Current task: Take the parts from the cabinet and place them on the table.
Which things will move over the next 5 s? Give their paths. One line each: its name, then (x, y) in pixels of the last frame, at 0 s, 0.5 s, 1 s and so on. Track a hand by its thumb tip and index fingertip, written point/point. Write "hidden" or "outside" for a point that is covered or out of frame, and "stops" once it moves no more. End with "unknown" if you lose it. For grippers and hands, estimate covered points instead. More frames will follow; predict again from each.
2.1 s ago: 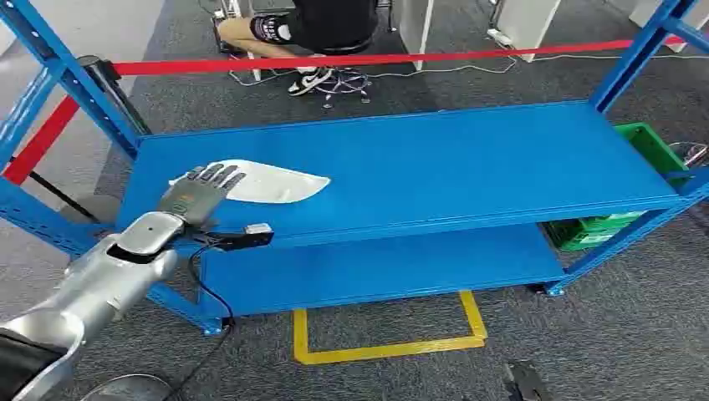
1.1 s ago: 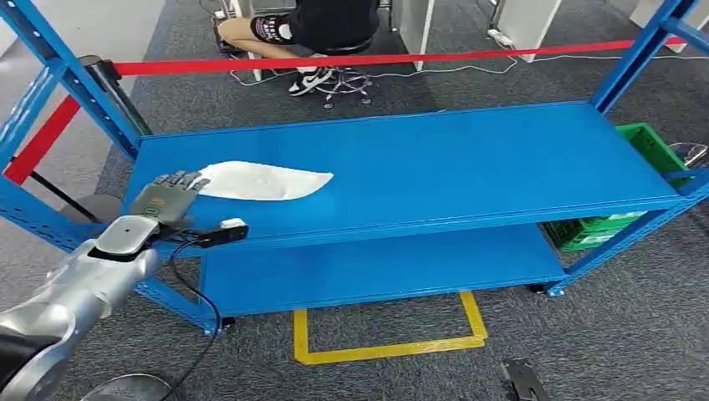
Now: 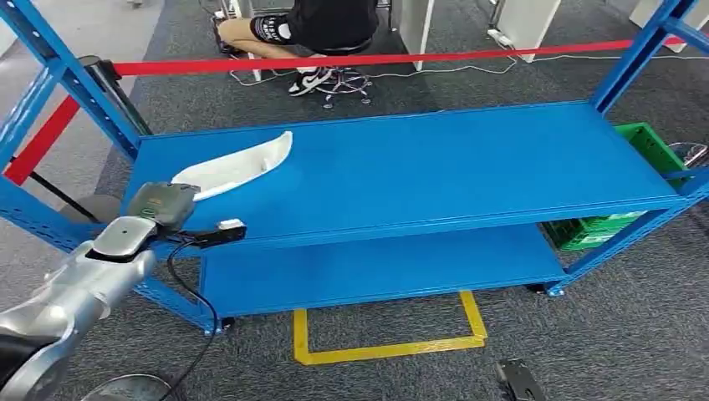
white curved plastic panel: (235, 168) (269, 173) (319, 178) (327, 213) (299, 224) (271, 228) (229, 218) (197, 209) (196, 209) (200, 200) (217, 185)
left robot hand: (193, 202)/(199, 189) (218, 207)/(228, 195) (255, 223)/(267, 210) (248, 265)/(264, 250) (222, 277)/(237, 263) (198, 283)/(212, 269) (165, 275)/(177, 261) (143, 268)/(152, 255) (145, 268)/(152, 256) (152, 263)/(157, 249) (170, 252)/(173, 239)
right robot hand: outside outside outside (452, 379)/(494, 353) (435, 374)/(474, 346) (424, 368)/(464, 340) (418, 361)/(459, 333) (417, 358)/(458, 329) (420, 359)/(460, 329) (421, 364)/(461, 332) (430, 373)/(469, 340)

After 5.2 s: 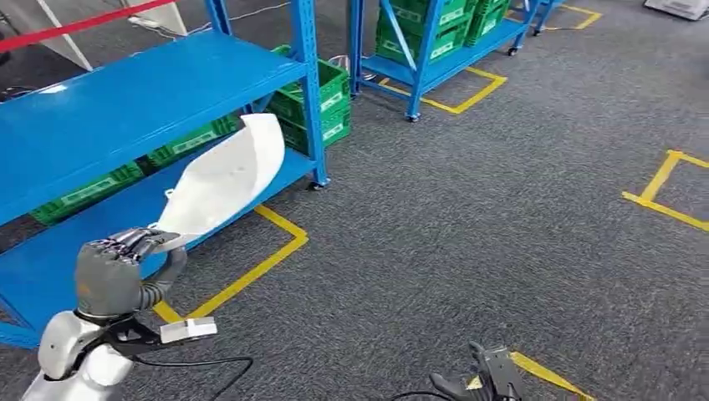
white curved plastic panel: (224, 179) (221, 164) (198, 155) (163, 150) (170, 143) (178, 136) (206, 139) (239, 144) (258, 145) (271, 142) (290, 136)
left robot hand: (177, 248)/(179, 235) (180, 247)/(172, 232) (173, 245)/(156, 231) (161, 243)/(136, 231) (164, 236)/(142, 224) (167, 230)/(147, 217) (182, 231)/(169, 219) (201, 235)/(194, 222) (212, 234)/(207, 222) (221, 232)/(216, 219) (237, 229)/(231, 214)
right robot hand: (433, 377)/(472, 343) (448, 388)/(488, 359) (453, 391)/(493, 366) (451, 390)/(492, 368) (453, 390)/(494, 368) (455, 391)/(497, 368) (461, 389)/(503, 366) (467, 387)/(511, 363) (466, 389)/(510, 364) (463, 391)/(506, 366) outside

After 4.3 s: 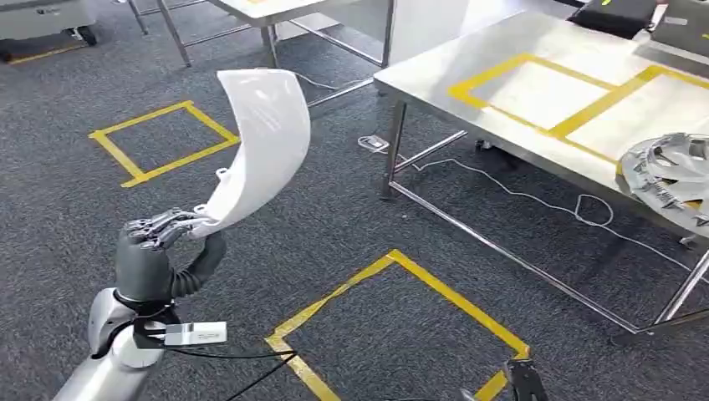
white curved plastic panel: (264, 144) (282, 138) (301, 132) (322, 129) (345, 128) (340, 127) (330, 133) (333, 153) (343, 179) stops
left robot hand: (215, 233)/(211, 220) (231, 230)/(225, 216) (247, 228)/(240, 211) (265, 218)/(256, 202) (282, 206)/(273, 192) (283, 198)/(276, 183) (279, 193)/(275, 179) (285, 199)/(288, 184) (290, 214)/(296, 176) outside outside

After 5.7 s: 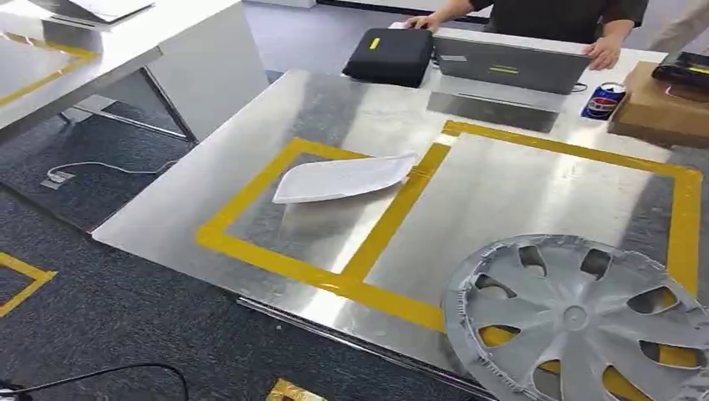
white curved plastic panel: (343, 178) (419, 170) (494, 161) (567, 158) (635, 164) (672, 166) hidden hidden hidden hidden hidden

